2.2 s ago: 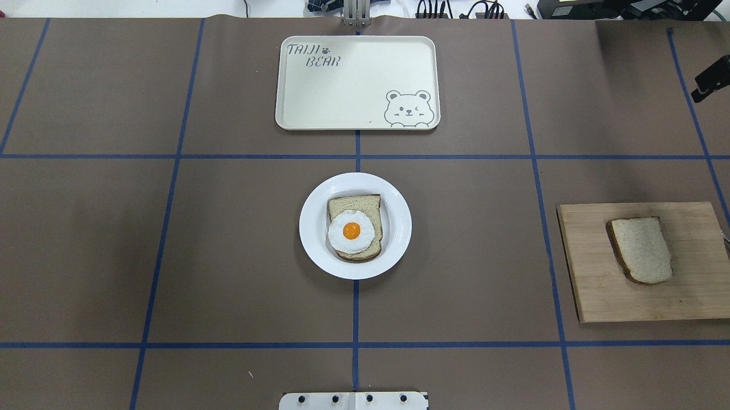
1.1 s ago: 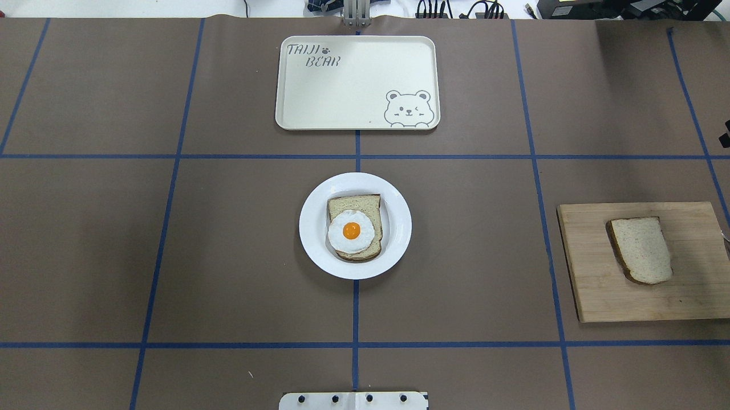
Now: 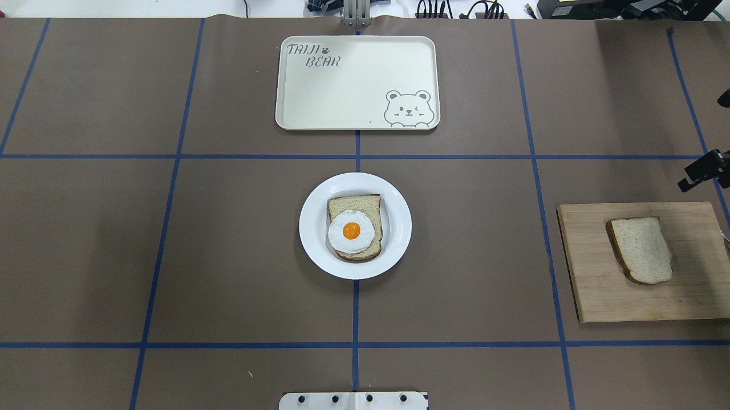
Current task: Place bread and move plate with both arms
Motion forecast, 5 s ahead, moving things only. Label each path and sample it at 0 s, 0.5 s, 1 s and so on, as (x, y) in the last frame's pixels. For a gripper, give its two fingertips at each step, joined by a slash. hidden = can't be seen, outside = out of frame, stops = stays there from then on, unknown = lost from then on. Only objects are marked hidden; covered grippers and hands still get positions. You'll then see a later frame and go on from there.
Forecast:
plain bread slice: (640, 251) (640, 251) (640, 251) (640, 251) (640, 251) (640, 251) (640, 251) (639, 251) (638, 251) (608, 210) (564, 160)
robot's right gripper: (683, 187)/(721, 184) (675, 193)/(710, 196) (665, 221)/(695, 220) (656, 229)/(683, 227) (651, 231)/(673, 229) (652, 232)/(667, 231) (652, 233)/(665, 232) (654, 234)/(660, 233) (656, 233)/(657, 233) (645, 211)/(645, 211) (591, 136)/(592, 136)

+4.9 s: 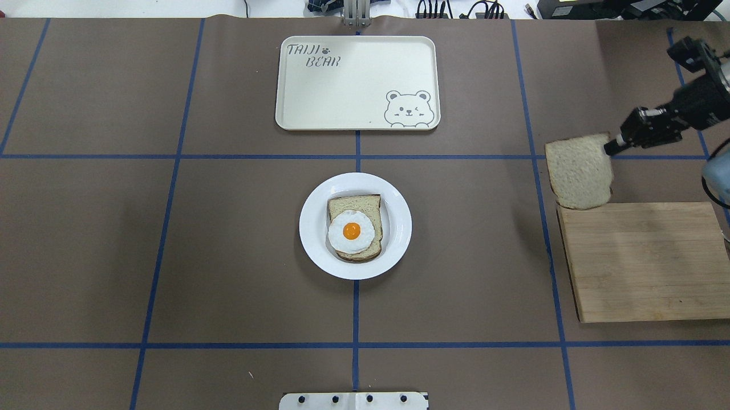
plain bread slice: (579, 171) (496, 139) (393, 191) (357, 218) (348, 225) stops
robot's left gripper: outside outside outside outside outside outside outside (43, 118)/(83, 112) (184, 171)/(217, 159) (259, 205)/(288, 188) (280, 205)/(305, 190)
robot's right gripper: (607, 153)/(607, 153) (523, 112)/(524, 112) (415, 168)/(415, 168) (366, 206)/(367, 206) (366, 212)/(367, 212) (370, 205)/(371, 205) (374, 203)/(378, 203) (386, 190)/(414, 194) (457, 145)/(494, 152) (497, 125)/(535, 128) (512, 122)/(551, 123)

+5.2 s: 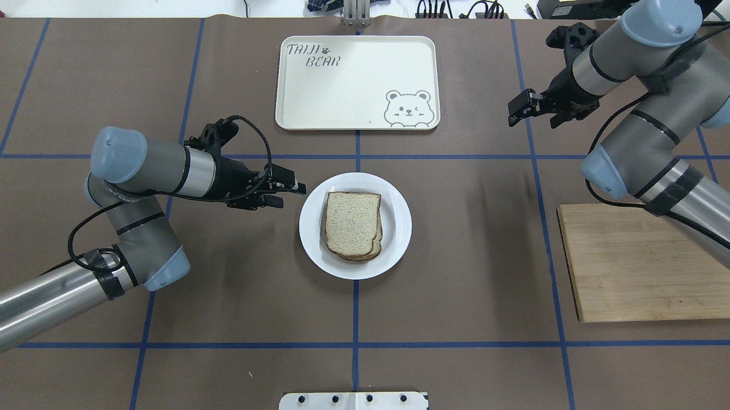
plain bread slice: (352, 224) (352, 224) (352, 224) (352, 224) (352, 224) (353, 224) (361, 225) (370, 206) (369, 169) (363, 127) (356, 84)
round white plate: (355, 226) (355, 226) (355, 226) (355, 226) (355, 226) (356, 226) (362, 225) (369, 206) (367, 170) (361, 128) (354, 86)
bread slice with egg topping: (355, 228) (355, 228) (355, 228) (355, 228) (355, 228) (356, 228) (362, 226) (369, 208) (368, 173) (361, 131) (355, 89)
robot's left gripper: (284, 204)/(306, 191) (299, 213)/(312, 206) (300, 218)/(313, 211) (304, 227)/(317, 220) (310, 235)/(322, 229) (315, 241)/(326, 236) (321, 239)/(323, 239) (326, 226)/(327, 225) (346, 185)/(347, 184) (339, 149)/(340, 147) (341, 116)/(341, 114)
robot's right gripper: (512, 123)/(550, 124) (511, 125)/(550, 126) (511, 126)/(549, 127) (508, 129)/(547, 130) (508, 131)/(546, 132) (509, 131)/(547, 132) (508, 130)/(546, 130) (508, 126)/(546, 127) (524, 115)/(563, 117) (536, 113)/(574, 116) (542, 112)/(581, 115)

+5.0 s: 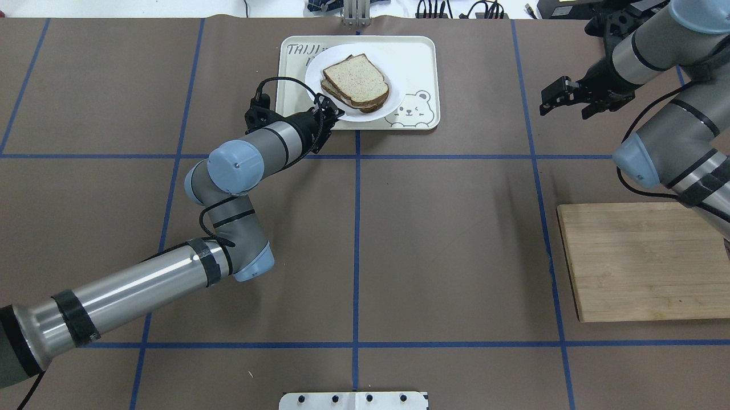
robot's left gripper: (341, 115)/(341, 114) (346, 103)/(347, 97) (322, 121)/(326, 85) (282, 143)/(285, 102) (183, 153)/(194, 119) (18, 105)/(45, 83) outside outside outside outside outside
robot's right gripper: (542, 112)/(581, 115) (550, 115)/(589, 118) (553, 115)/(593, 119) (560, 112)/(600, 116) (614, 100)/(655, 102) (682, 95)/(726, 89) (721, 78)/outside outside outside stops

